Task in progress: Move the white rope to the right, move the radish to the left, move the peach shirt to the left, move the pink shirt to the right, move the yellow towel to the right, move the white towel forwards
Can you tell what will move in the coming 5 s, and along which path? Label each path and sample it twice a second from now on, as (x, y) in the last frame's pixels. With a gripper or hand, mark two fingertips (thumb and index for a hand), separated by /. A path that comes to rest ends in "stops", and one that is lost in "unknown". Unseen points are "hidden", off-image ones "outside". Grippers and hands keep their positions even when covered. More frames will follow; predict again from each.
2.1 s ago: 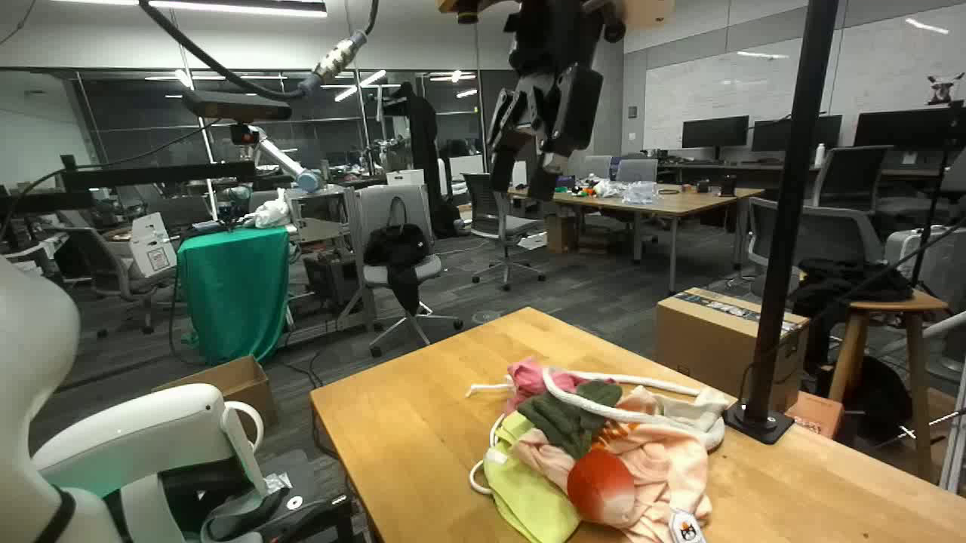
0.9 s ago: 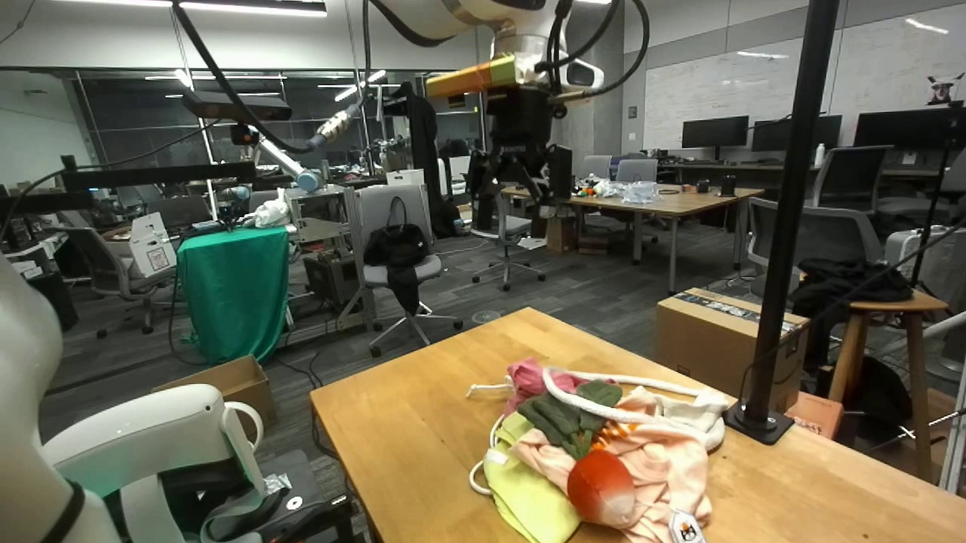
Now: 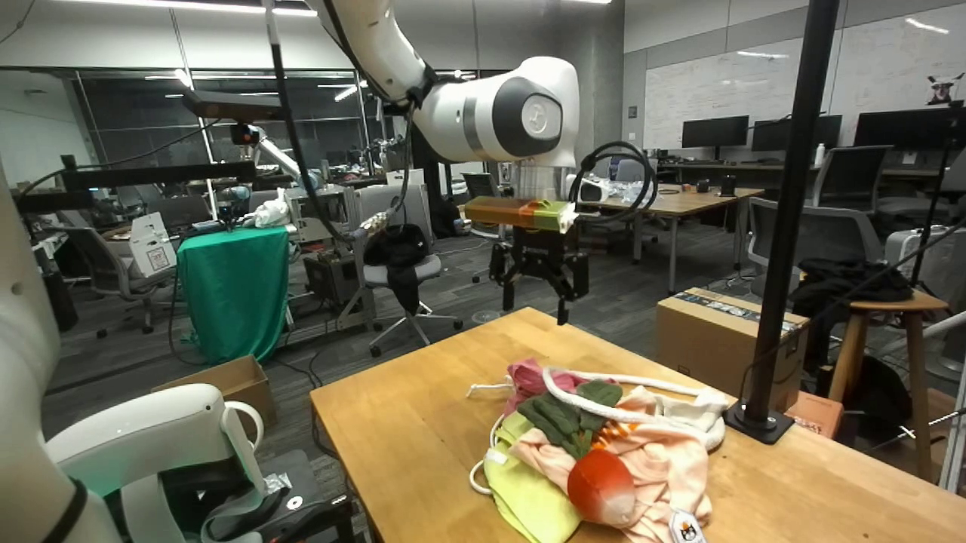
white rope: (631, 404) (631, 404) (631, 404) (631, 404) (631, 404) (632, 403) (661, 376) (698, 342) (744, 309) (861, 265) (961, 184)
gripper: (562, 322)/(511, 310) (565, 365)/(515, 351) (568, 385)/(514, 373) (573, 383)/(520, 374) (578, 394)/(527, 388) (567, 395)/(547, 394) (576, 366)/(570, 367) (641, 297)/(634, 298) (728, 226)/(720, 228) (876, 182)/(864, 185) outside

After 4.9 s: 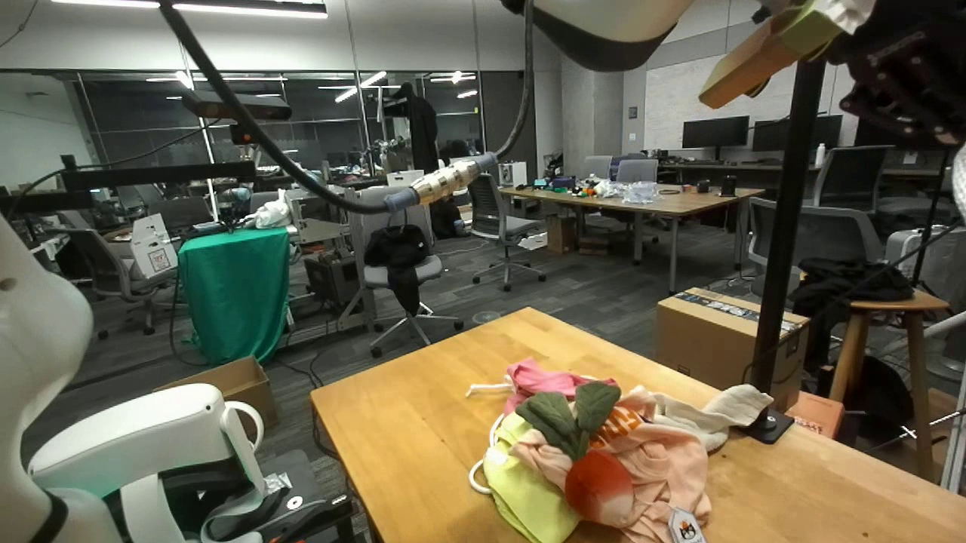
gripper: outside outside outside outside outside/(942, 305) (764, 379)/(705, 358) (672, 453)/(620, 412) (635, 490)/(569, 444) (624, 463)/(564, 429) (638, 481)/(580, 444) (657, 515)/(595, 473)

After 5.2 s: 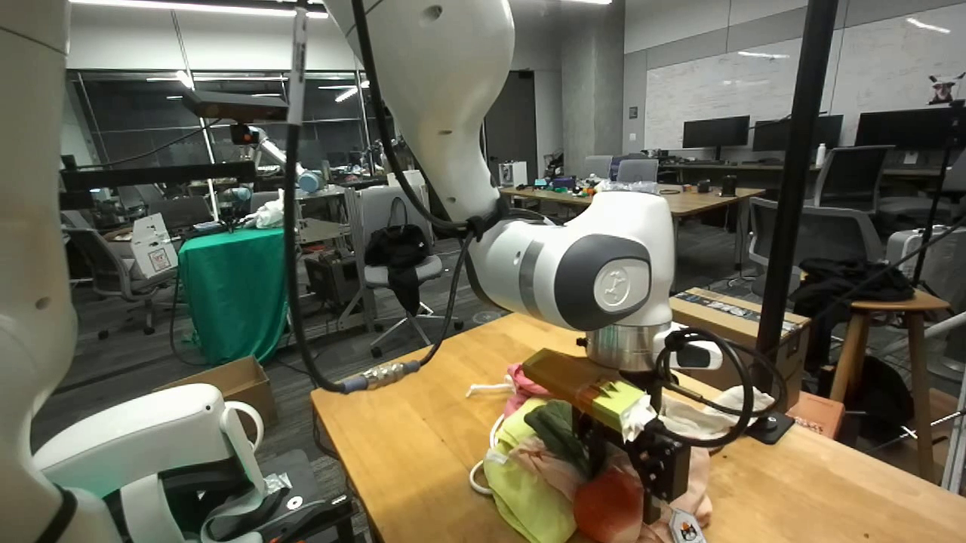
red plush radish with green leaves: (595, 477) (598, 483) (602, 463) (592, 382) (549, 313) (503, 295) (486, 295) (490, 305) (498, 315) (501, 323) (491, 330)
human hand: outside outside outside outside outside (69, 233)/(89, 236) (93, 248)/(112, 249) (101, 266)/(119, 267) (103, 273)/(119, 275) (102, 273)/(119, 274) (94, 267)/(110, 267)
gripper: (652, 518)/(599, 480) (623, 511)/(605, 497) (631, 486)/(625, 482) (614, 359)/(608, 357) (558, 301)/(553, 301) (512, 283)/(508, 283) (493, 281)/(489, 281) (494, 295)/(492, 294) (503, 310)/(502, 308) (501, 316)/(500, 314) (490, 323)/(486, 311)

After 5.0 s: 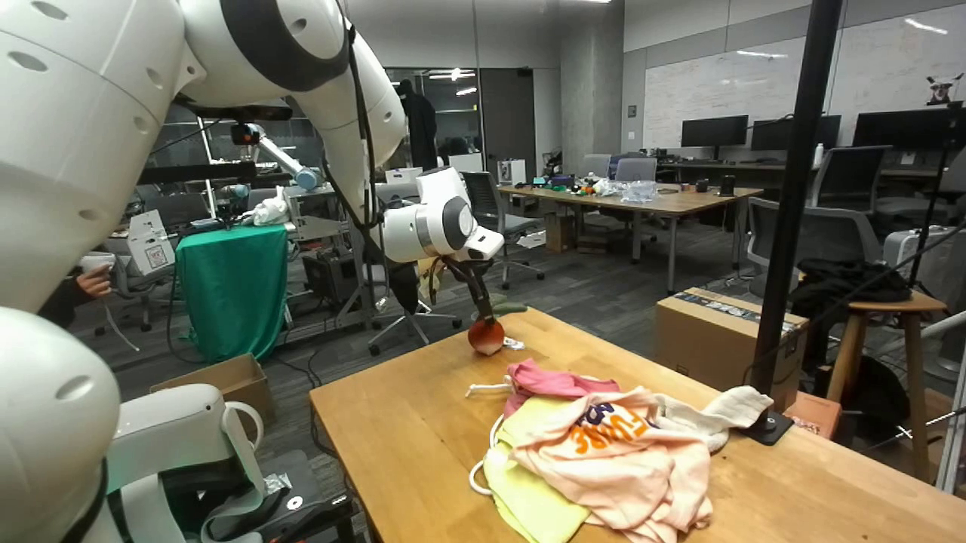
gripper: (490, 323)/(486, 311) (496, 319)/(486, 300) (544, 343)/(530, 323) (590, 433)/(568, 398) (586, 472)/(565, 423) (538, 429)/(522, 389) (563, 410)/(536, 375) (608, 424)/(570, 390) (640, 451)/(598, 414) (635, 458)/(609, 434) (615, 447)/(611, 443)

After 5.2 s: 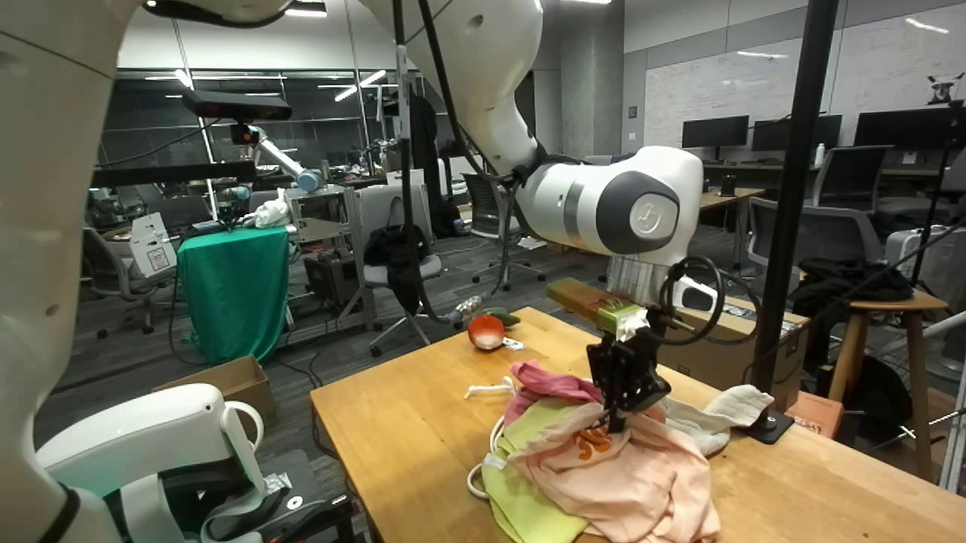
peach shirt: (623, 474) (631, 408) (649, 285) (600, 259) (515, 267) (433, 299) (390, 328) (370, 341) (368, 345) (378, 350) (381, 368)
human hand: outside outside outside outside outside outside (9, 220)/(26, 222) (12, 225)/(29, 227) (16, 234)/(35, 236) (21, 240)/(41, 242) (22, 245)/(40, 246)
gripper: (615, 432)/(611, 428) (625, 344)/(621, 342) (643, 220)/(639, 219) (612, 170)/(608, 169) (502, 190)/(498, 189) (427, 235)/(423, 234) (388, 266)/(384, 264) (372, 283)/(370, 280) (368, 292)/(366, 290) (383, 300)/(381, 297) (387, 314)/(378, 297)

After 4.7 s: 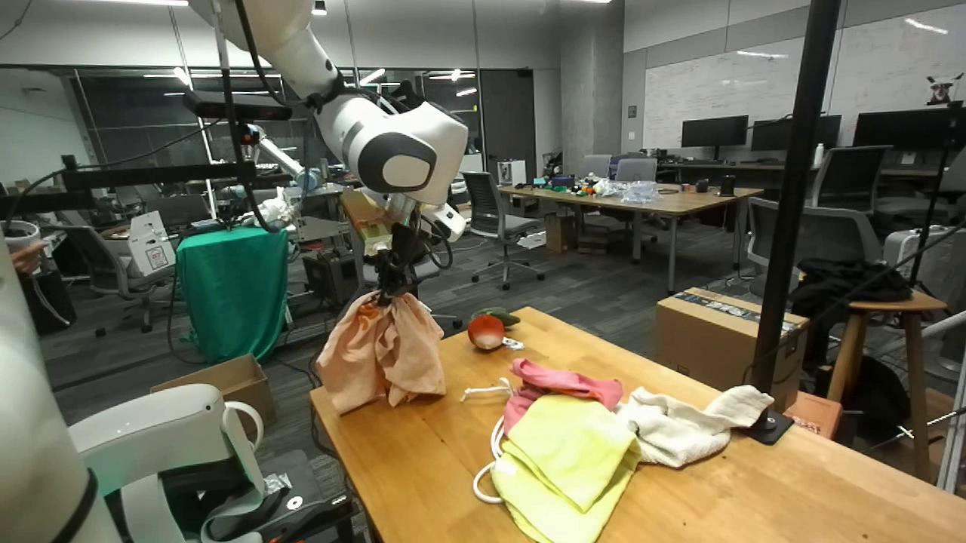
peach shirt: (380, 353) (382, 376) stops
pink shirt: (557, 397) (557, 397) (557, 397) (557, 397) (557, 397) (557, 397) (558, 397) (562, 400) (563, 400) (563, 396) (581, 377)
yellow towel: (565, 466) (565, 466) (565, 466) (565, 466) (565, 466) (565, 466) (566, 467) (569, 470) (569, 469) (569, 468) (584, 452)
gripper: (384, 305)/(381, 300) (389, 315)/(377, 294) (416, 321)/(397, 293) (493, 328)/(467, 303) (555, 366)/(526, 341) (569, 379)/(543, 353) (569, 391)/(544, 364) (585, 402)/(560, 376) (584, 397)/(569, 382) (580, 388)/(578, 385) (595, 372)/(593, 370)

